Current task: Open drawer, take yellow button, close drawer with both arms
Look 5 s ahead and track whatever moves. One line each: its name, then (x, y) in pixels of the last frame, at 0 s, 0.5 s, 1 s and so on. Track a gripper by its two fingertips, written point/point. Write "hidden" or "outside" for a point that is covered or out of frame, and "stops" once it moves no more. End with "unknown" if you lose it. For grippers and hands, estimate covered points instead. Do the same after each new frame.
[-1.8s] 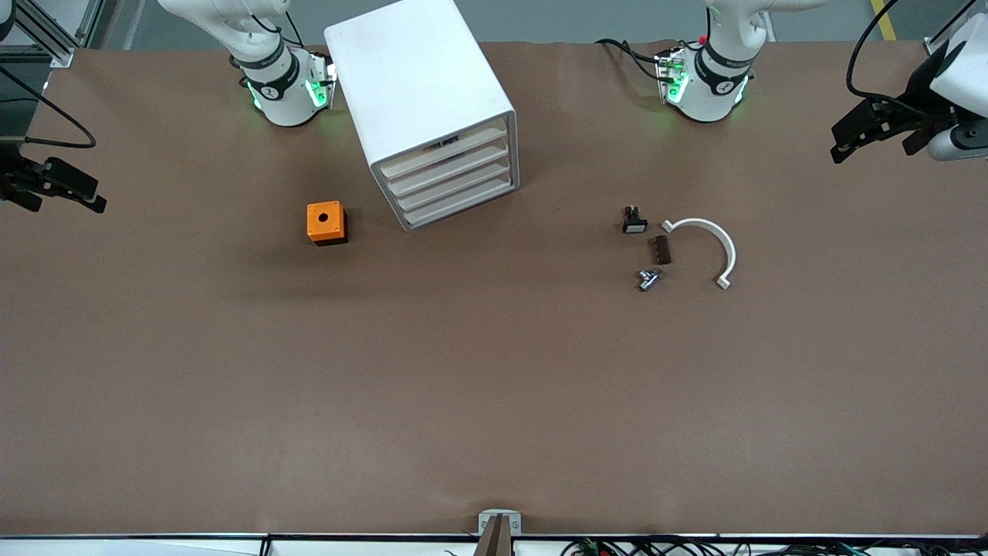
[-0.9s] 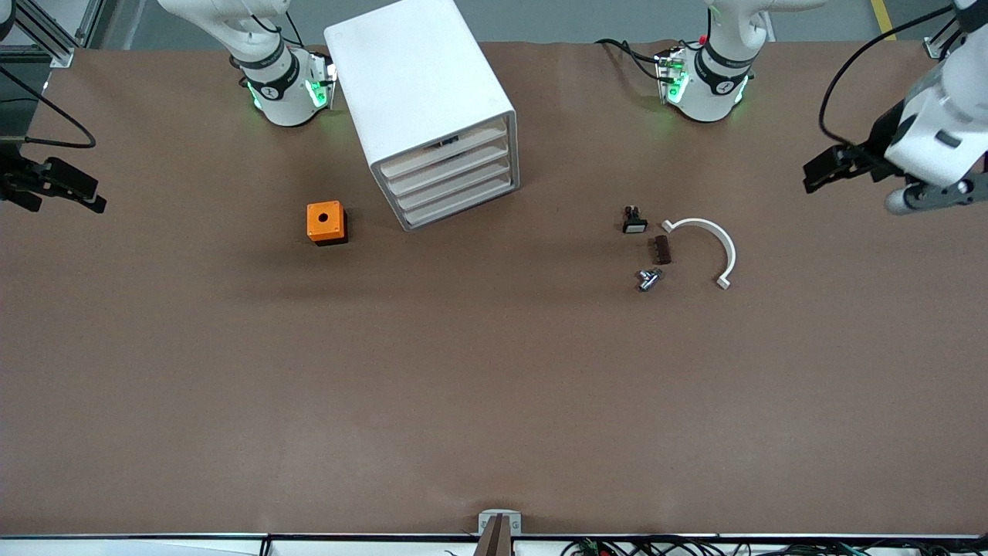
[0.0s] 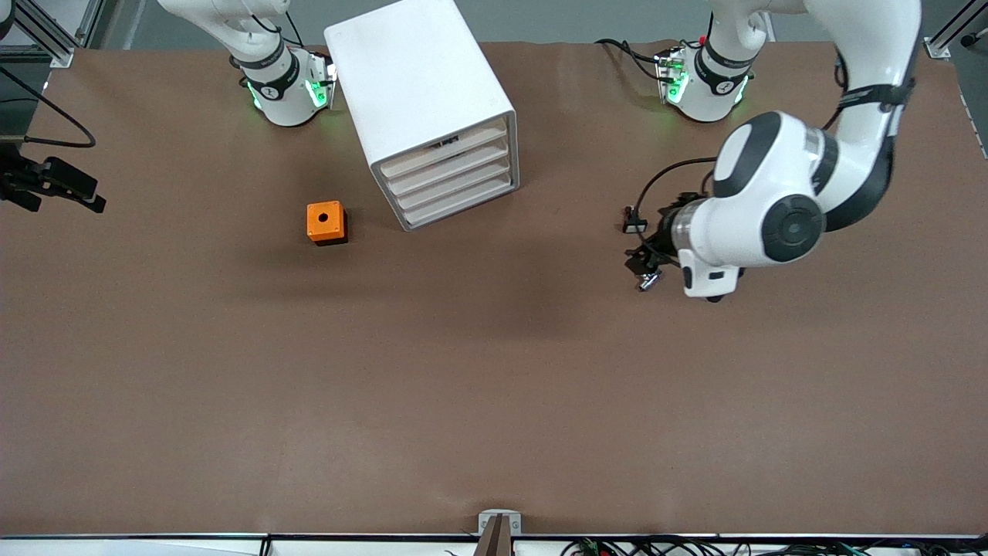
white cabinet drawer: (423, 96) (423, 96) (423, 96) (423, 96) (423, 96) (423, 96) (423, 96) (431, 114) (449, 160) stops
yellow push button: (438, 142) (438, 142) (438, 142) (438, 142) (438, 142) (438, 142) (438, 142) (445, 155) (465, 194) stops
robot's left gripper: (632, 252)/(662, 213) (556, 255)/(563, 209) (503, 227)/(499, 186) (481, 188)/(478, 165) (472, 165)/(469, 145) (469, 154)/(465, 136) (466, 144)/(465, 138) (476, 162)/(475, 157) (496, 204)/(495, 199) (504, 232)/(498, 212) (548, 285)/(543, 246)
robot's right gripper: (41, 206)/(101, 207) (41, 206)/(101, 207) (44, 210)/(103, 213) (67, 257)/(122, 260) (89, 260)/(137, 273) (225, 230)/(264, 263) (296, 214)/(331, 251) (308, 209)/(342, 247) (335, 198)/(369, 236) (394, 182)/(425, 221) (432, 171)/(460, 209)

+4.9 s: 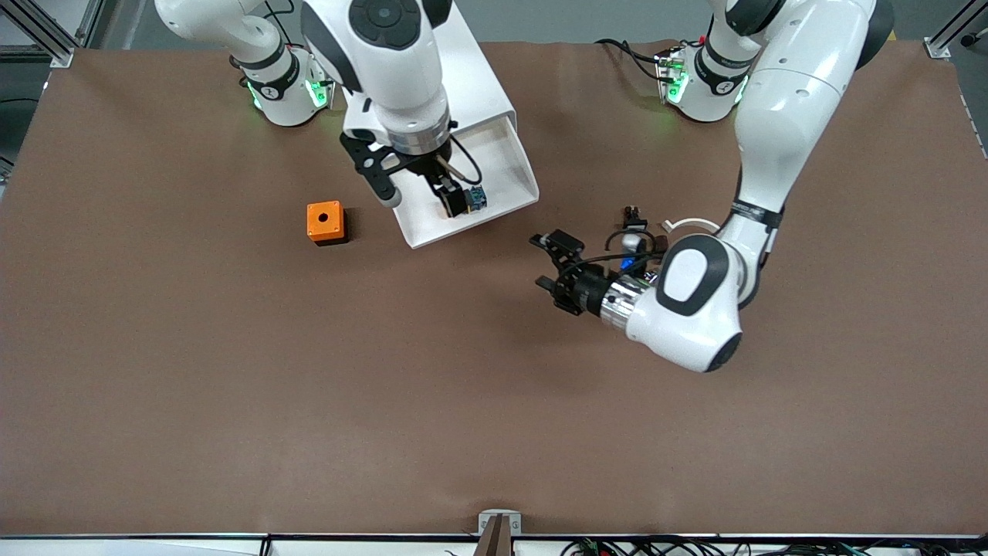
yellow push button: (465, 201) (465, 201) (465, 201) (465, 201) (465, 201) (465, 201) (464, 201) (460, 201) (445, 209) (354, 268) (241, 324)
robot's left gripper: (538, 276)/(532, 239) (574, 301)/(580, 255) (590, 281)/(617, 238) (610, 259)/(656, 233) (598, 241)/(649, 228) (593, 252)/(642, 245) (587, 249)/(635, 242) (576, 244)/(624, 239) (564, 242)/(612, 237) (532, 250)/(578, 241) (487, 236)/(529, 221)
robot's right gripper: (424, 173)/(453, 212) (459, 172)/(483, 210) (463, 173)/(486, 211) (469, 167)/(493, 204) (470, 173)/(490, 205) (475, 183)/(485, 198) (475, 183)/(485, 198) (469, 180)/(482, 195) (457, 185)/(471, 199) (362, 245)/(380, 256) (209, 314)/(230, 319)

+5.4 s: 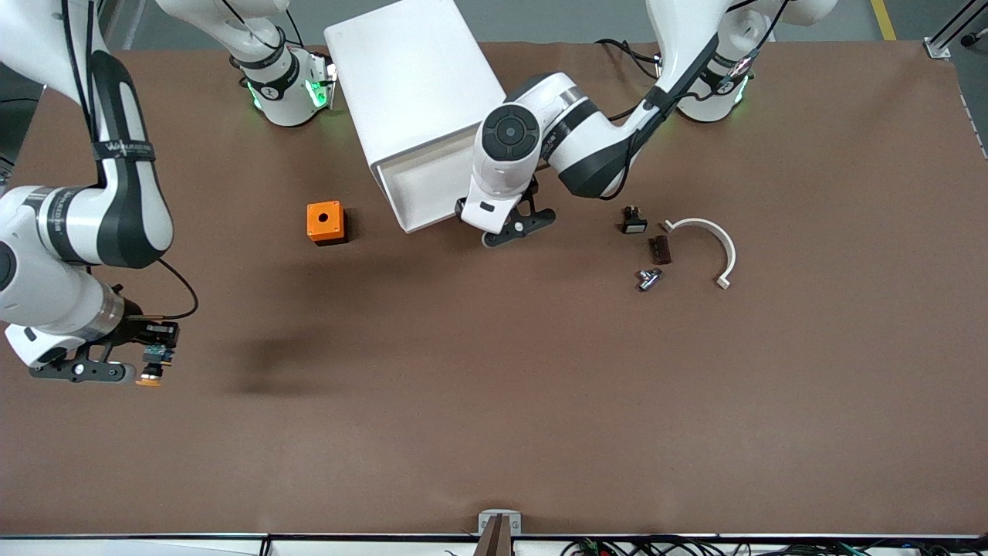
white cabinet drawer: (443, 151) (432, 120) (426, 105) (423, 96) stops
yellow push button: (153, 366) (114, 363) (111, 356) (117, 351) stops
robot's left gripper: (473, 214)/(514, 197) (457, 182)/(498, 166) (449, 164)/(489, 148) (449, 162)/(488, 145) (482, 206)/(522, 187) (579, 261)/(624, 237) (702, 261)/(749, 231) (785, 218)/(844, 200) (817, 167)/(883, 160) (829, 162)/(897, 156) (821, 171)/(886, 168)
robot's right gripper: (148, 341)/(169, 342) (105, 344)/(125, 342) (101, 334)/(120, 333) (108, 333)/(127, 332) (94, 338)/(138, 336) (145, 327)/(190, 334) (127, 294)/(180, 302) (74, 270)/(136, 274) (58, 259)/(120, 263) (58, 250)/(120, 253) (46, 228)/(110, 232)

